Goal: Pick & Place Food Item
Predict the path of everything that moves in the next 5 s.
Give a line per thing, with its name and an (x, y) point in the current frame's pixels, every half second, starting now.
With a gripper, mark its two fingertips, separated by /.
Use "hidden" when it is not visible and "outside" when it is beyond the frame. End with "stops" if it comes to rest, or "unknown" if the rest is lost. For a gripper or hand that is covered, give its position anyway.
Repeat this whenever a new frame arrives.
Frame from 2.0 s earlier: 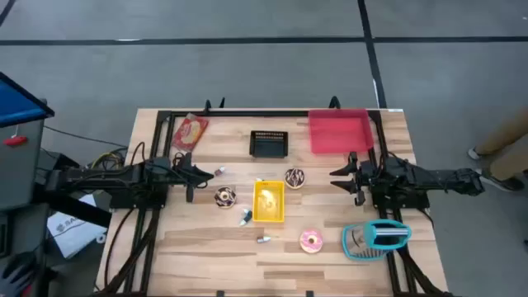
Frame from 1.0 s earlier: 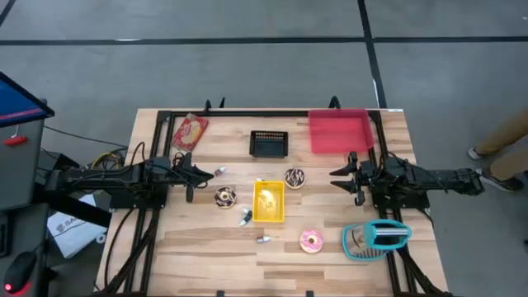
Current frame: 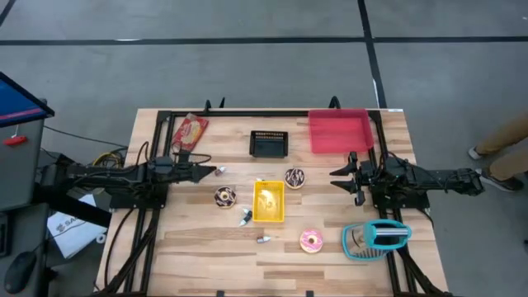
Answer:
robot's left gripper: (216, 167)/(216, 167) (220, 165)/(220, 165) (212, 142)/(212, 142) (198, 127)/(198, 127) (194, 123)/(194, 123) (211, 134)/(211, 135) (204, 125)/(208, 131) (187, 150)/(191, 158) (179, 146)/(188, 155) (189, 146)/(199, 154) (186, 143)/(195, 150)
robot's right gripper: (331, 181)/(330, 174) (331, 181)/(330, 174) (336, 175)/(335, 167) (390, 152)/(386, 144) (410, 148)/(404, 139) (439, 138)/(432, 131) (411, 126)/(403, 121) (400, 125)/(393, 120) (401, 120)/(392, 115) (407, 116)/(399, 111) (407, 116)/(398, 111)

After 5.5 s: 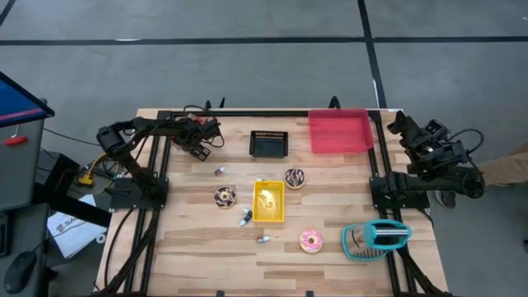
red snack packet: (190, 132) (192, 131) (208, 134) (249, 140) (288, 141) (311, 139) (317, 140) stops
robot's left gripper: (179, 144)/(187, 151) (183, 149)/(186, 151) (200, 156)/(200, 156) (239, 161)/(239, 161) (275, 164)/(275, 164) (295, 163)/(295, 163) (301, 165)/(301, 165) (301, 165)/(301, 165) (301, 165)/(301, 165) (301, 164)/(301, 165) (297, 159)/(292, 168)
robot's right gripper: (406, 117)/(398, 112) (407, 117)/(398, 112) (407, 119)/(398, 113) (370, 134)/(364, 126) (343, 135)/(337, 125) (344, 132)/(337, 122) (333, 134)/(327, 124) (332, 132)/(325, 123) (330, 129)/(327, 126) (331, 126)/(331, 125) (332, 127)/(331, 127)

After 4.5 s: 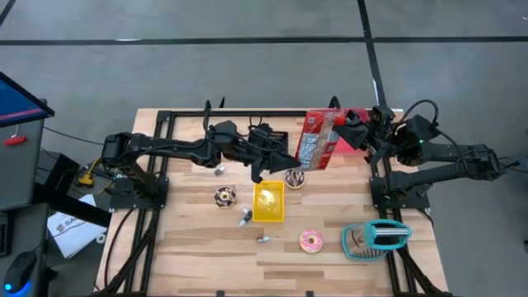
red snack packet: (319, 139) (318, 140) (322, 133) (328, 130) (335, 130) (343, 130) (343, 128) (341, 127) (343, 134) stops
robot's left gripper: (301, 164)/(301, 165) (297, 159)/(292, 168) (250, 133)/(254, 145) (238, 131)/(244, 143) (242, 135)/(248, 147) (242, 140)/(247, 152) (243, 149)/(247, 162) (241, 152)/(245, 166) (240, 152)/(243, 165) (240, 153)/(243, 167) (240, 159)/(243, 173)
robot's right gripper: (331, 126)/(331, 125) (332, 127)/(331, 127) (326, 121)/(326, 121) (338, 116)/(338, 116) (348, 115)/(348, 115) (342, 117)/(342, 117) (340, 118)/(341, 118) (333, 120)/(339, 117) (319, 99)/(330, 96) (340, 126)/(348, 123) (346, 138)/(352, 136)

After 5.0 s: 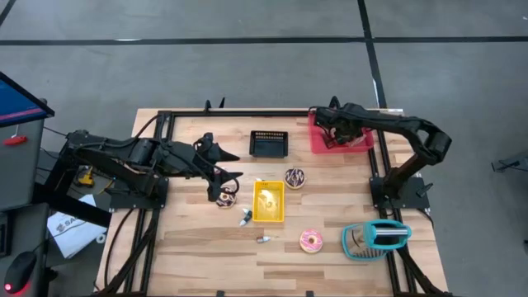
robot's left gripper: (240, 159)/(243, 173) (241, 158)/(243, 172) (241, 157)/(244, 171) (219, 151)/(225, 162) (205, 170)/(213, 184) (201, 175)/(211, 184) (212, 164)/(220, 174) (219, 162)/(225, 172) (218, 162)/(224, 172) (219, 165)/(224, 173) (222, 168)/(223, 171)
robot's right gripper: (346, 138)/(352, 136) (350, 140)/(356, 138) (342, 137)/(348, 135) (318, 158)/(323, 156) (309, 182)/(313, 180) (309, 171)/(311, 170) (319, 151)/(320, 151) (322, 146)/(324, 146) stops

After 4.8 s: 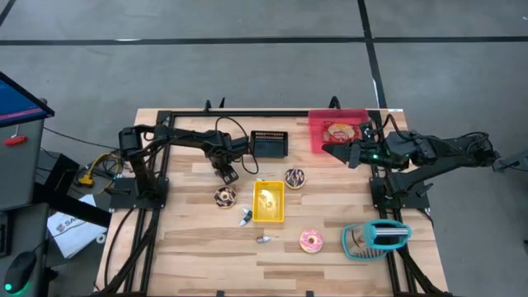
robot's left gripper: (220, 166)/(224, 172) (225, 167)/(226, 169) (256, 143)/(257, 144) (261, 140)/(262, 140) (259, 138)/(262, 138) (259, 133)/(264, 136) (244, 163)/(243, 168) (245, 171)/(243, 179) (252, 175)/(249, 182) (256, 174)/(252, 181) (259, 175)/(256, 182)

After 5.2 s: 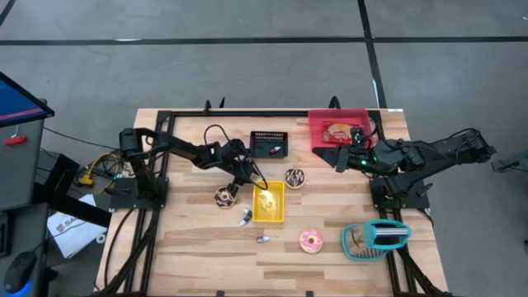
robot's left gripper: (259, 177)/(256, 184) (260, 177)/(257, 184) (260, 177)/(257, 183) (257, 181)/(257, 181) (257, 178)/(256, 181) (260, 175)/(257, 181) (262, 172)/(260, 178) (262, 176)/(260, 181) (265, 177)/(263, 182) (269, 168)/(267, 173) (266, 172)/(264, 177)

